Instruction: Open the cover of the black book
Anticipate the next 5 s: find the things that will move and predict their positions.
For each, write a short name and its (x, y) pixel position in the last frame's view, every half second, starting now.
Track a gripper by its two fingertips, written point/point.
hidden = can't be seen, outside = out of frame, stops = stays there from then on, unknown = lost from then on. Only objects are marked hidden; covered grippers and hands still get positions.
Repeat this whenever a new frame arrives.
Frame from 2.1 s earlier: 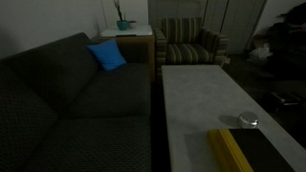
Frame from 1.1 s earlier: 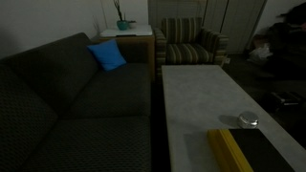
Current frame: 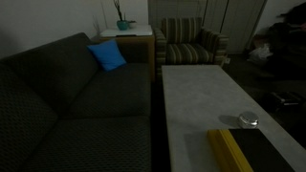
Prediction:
gripper: outside outside outside outside outside outside outside outside outside outside (302, 128)/(298, 134)

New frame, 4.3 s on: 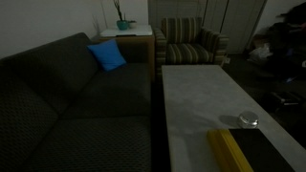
gripper: outside outside (300, 132)/(295, 139) (289, 128)/(280, 136) (292, 133)/(277, 140) (288, 136)/(276, 140) (278, 137)/(275, 138) (272, 140)/(272, 140) (266, 146)/(266, 146) stops

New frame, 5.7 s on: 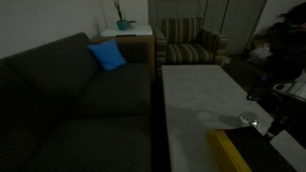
black book with yellow spine: (253, 154) (253, 153) (254, 152) (254, 152) (253, 152) (251, 152) (251, 152) (251, 151) (251, 151) (249, 151) (246, 153)
gripper: (265, 141)/(265, 141) (264, 137)/(264, 137) (261, 137)/(261, 137) (264, 140)/(264, 140) (261, 140)/(261, 140) (257, 138)/(257, 138) (263, 136)/(263, 136) (271, 143)/(271, 143) (268, 156)/(268, 156) (257, 157)/(257, 157) (252, 164)/(252, 164)

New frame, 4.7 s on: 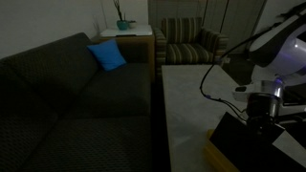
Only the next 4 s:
black book with yellow spine: (248, 151) (244, 154) (233, 157) (222, 156) (212, 154) (209, 152) (206, 152) (202, 152) (198, 152)
gripper: (254, 159)/(254, 159) (248, 169)/(249, 169) (214, 161)/(214, 161) (198, 148)/(198, 148) (202, 138)/(202, 138) (221, 129)/(221, 129) (233, 122)/(233, 123) (242, 112)/(242, 112) (248, 106)/(248, 113)

